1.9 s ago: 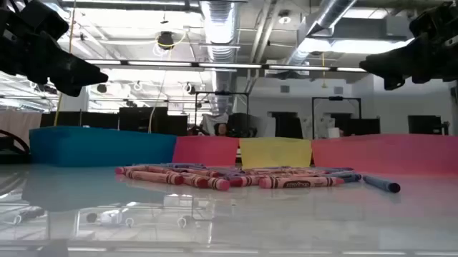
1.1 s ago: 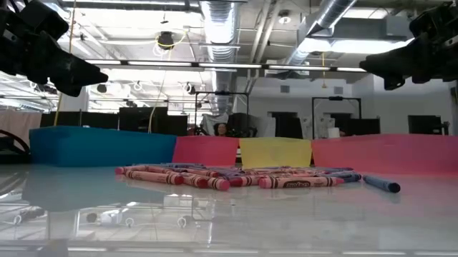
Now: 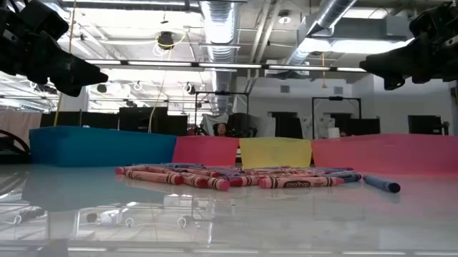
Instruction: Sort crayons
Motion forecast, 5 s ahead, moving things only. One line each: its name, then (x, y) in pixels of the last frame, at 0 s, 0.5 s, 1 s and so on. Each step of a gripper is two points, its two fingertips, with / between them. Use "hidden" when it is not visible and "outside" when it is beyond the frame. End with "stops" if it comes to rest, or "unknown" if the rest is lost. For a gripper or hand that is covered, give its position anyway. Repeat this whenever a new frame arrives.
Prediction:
robot's right gripper: (360, 70)/(356, 73) (360, 70)/(356, 74) (360, 70)/(356, 74) (360, 70)/(356, 73) (360, 70)/(356, 73) (360, 70)/(356, 73) (360, 70)/(356, 73) (360, 67)/(355, 72) (359, 59)/(355, 67) (355, 63)/(352, 70) (355, 65)/(353, 72)

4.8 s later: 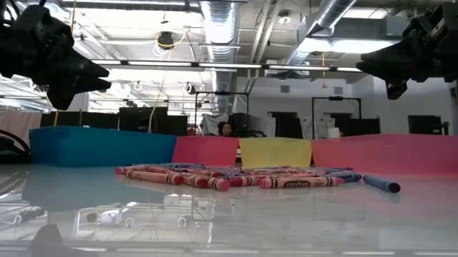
red crayon: (269, 168) (269, 168) (269, 168) (269, 168) (269, 168) (269, 168) (269, 168) (269, 168) (270, 168) (271, 168) (277, 162)
robot's left gripper: (110, 82)/(109, 73) (111, 84)/(111, 76) (113, 72)/(112, 63) (114, 47)/(110, 34) (114, 45)/(112, 31) (114, 54)/(113, 42) (113, 59)/(112, 47) (110, 50)/(107, 38) (109, 57)/(107, 47) (109, 61)/(108, 51) (108, 63)/(108, 53)
robot's right gripper: (355, 63)/(352, 71) (355, 68)/(352, 74) (354, 42)/(351, 51) (344, 6)/(342, 14) (286, 32)/(288, 37) (247, 61)/(249, 64) (245, 94)/(240, 94) (273, 138)/(264, 135) (280, 156)/(269, 152) (287, 173)/(276, 169) (284, 172)/(284, 172)

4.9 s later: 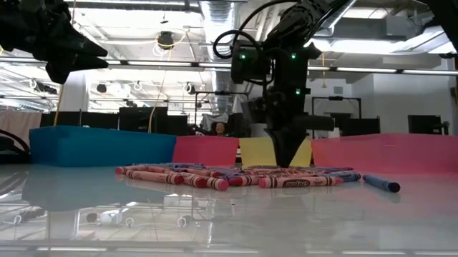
red crayon: (272, 168) (297, 137) (323, 106) (345, 86) (353, 112) hidden hidden hidden hidden hidden hidden
purple crayon: (329, 170) (329, 170) (329, 170) (329, 170) (329, 170) (329, 170) (329, 170) (329, 170) (331, 170) (333, 170) (337, 163)
robot's right gripper: (284, 172)/(283, 171) (277, 160)/(277, 160) (305, 98)/(305, 98) (351, 81)/(352, 81) (361, 108)/(361, 107) (364, 138)/(369, 136) (311, 103)/(314, 108) (324, 135)/(318, 134) (328, 146)/(320, 144) (345, 179)/(334, 177) (340, 180)/(340, 180)

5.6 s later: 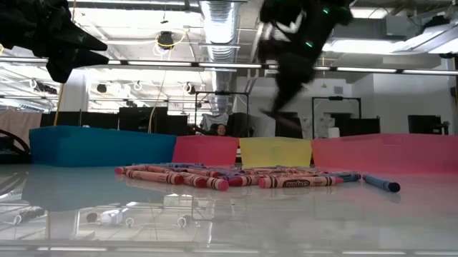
purple crayon: (281, 119) (215, 86) (200, 102) hidden hidden hidden hidden hidden hidden hidden hidden
pink crayon: (133, 170) (133, 170) (133, 170) (133, 170) (133, 170) (133, 170) (128, 170) (125, 170) stops
robot's left gripper: (109, 58)/(108, 48) (108, 61)/(107, 50) (108, 62)/(108, 52) (108, 62)/(107, 52) (108, 61)/(106, 51) (107, 63)/(106, 52) (107, 65)/(105, 55) stops
robot's right gripper: (269, 114)/(269, 114) (212, 74)/(212, 74) (201, 108)/(202, 108) (207, 127)/(211, 126) (177, 124)/(179, 124) (173, 137)/(175, 137) (171, 161)/(173, 159) (173, 163)/(175, 161) (192, 156)/(191, 154) (193, 162)/(190, 158) (197, 169)/(195, 165)

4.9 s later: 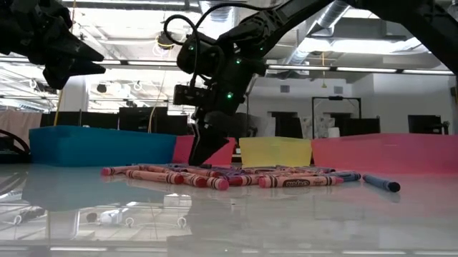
blue crayon: (190, 166) (190, 166) (190, 161) (168, 125) (145, 89) hidden hidden hidden hidden hidden hidden
robot's left gripper: (106, 68)/(105, 58) (106, 68)/(105, 58) (106, 68)/(105, 58) (106, 67)/(105, 56) (106, 66)/(103, 55) (106, 65)/(104, 55) (106, 65)/(104, 54) (106, 65)/(104, 54) (106, 67)/(105, 57) (108, 57)/(107, 46) (104, 16)/(104, 6)
robot's right gripper: (197, 169)/(194, 165) (203, 171)/(203, 170) (194, 157)/(194, 157) (157, 107)/(157, 107) (150, 93)/(150, 93) (146, 107)/(146, 107) (146, 113)/(148, 113) (155, 104)/(158, 104) (233, 69)/(235, 70) (278, 82)/(279, 83) (263, 92)/(264, 91)

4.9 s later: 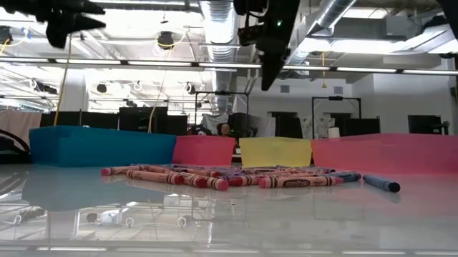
robot's left gripper: (106, 25)/(106, 15) outside outside (79, 0)/outside (64, 8)/(71, 7) (56, 8)/(63, 5) (54, 9)/(60, 5) outside outside (75, 1)/outside (85, 13)/(82, 3)
robot's right gripper: (266, 90)/(267, 90) (257, 94)/(258, 94) (247, 89)/(249, 89) (259, 87)/(261, 87) (288, 95)/(289, 94) (295, 96)/(297, 95) (300, 98)/(301, 97) (277, 90)/(278, 90) (254, 95)/(255, 97) (267, 98)/(268, 100) (257, 82)/(255, 86)

